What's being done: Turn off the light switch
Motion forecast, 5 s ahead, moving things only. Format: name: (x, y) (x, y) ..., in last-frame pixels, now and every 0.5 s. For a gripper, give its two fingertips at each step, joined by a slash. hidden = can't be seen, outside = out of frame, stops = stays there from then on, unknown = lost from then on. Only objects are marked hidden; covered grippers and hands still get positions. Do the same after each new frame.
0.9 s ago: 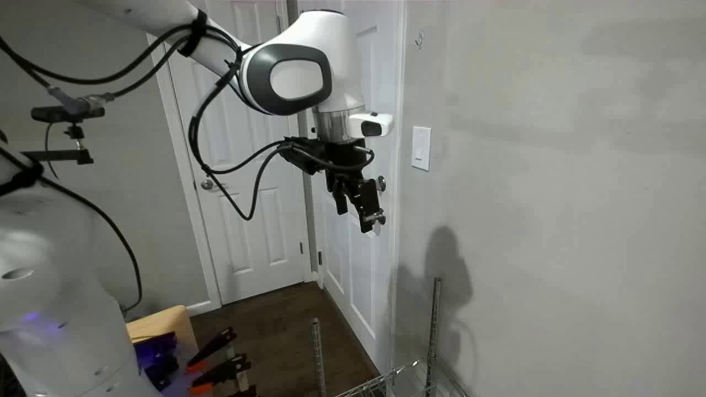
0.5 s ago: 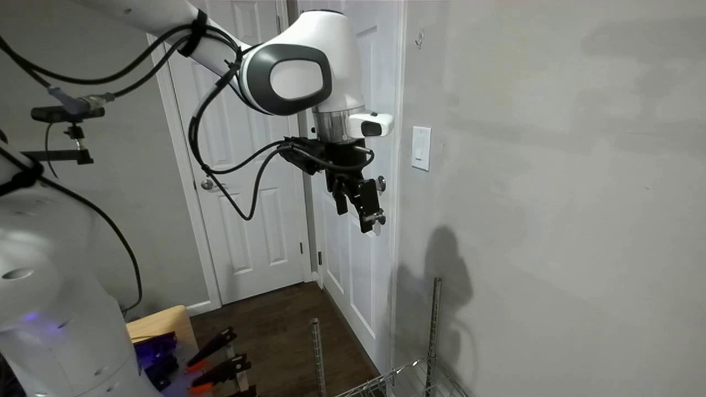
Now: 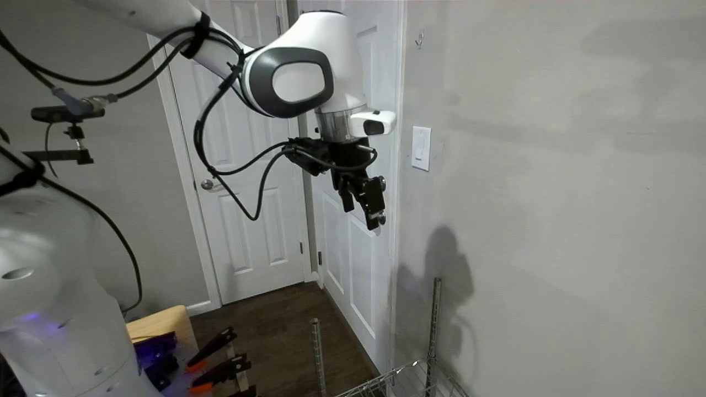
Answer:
gripper: (373, 228)/(352, 212) (369, 215)/(351, 202) (341, 204)/(325, 194) (332, 198)/(316, 189) (334, 198)/(318, 189) (335, 192)/(320, 179) (355, 176)/(345, 166) (368, 161)/(365, 159) (370, 153)/(369, 152) (374, 164)/(374, 163) (395, 155)/(395, 155)

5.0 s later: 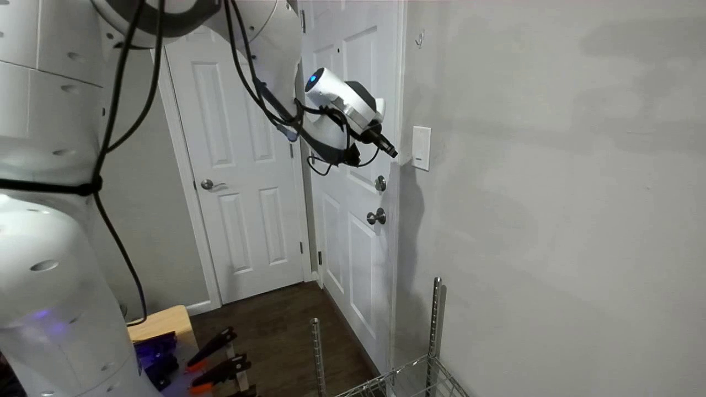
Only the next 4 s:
gripper: (395, 155)/(395, 155) (398, 170)/(398, 169) (411, 165)/(411, 164) (414, 160)/(414, 160) (404, 171)/(404, 171) (397, 165)/(397, 165) (397, 162)/(397, 162) (406, 159)/(405, 159) (417, 158)/(417, 158)

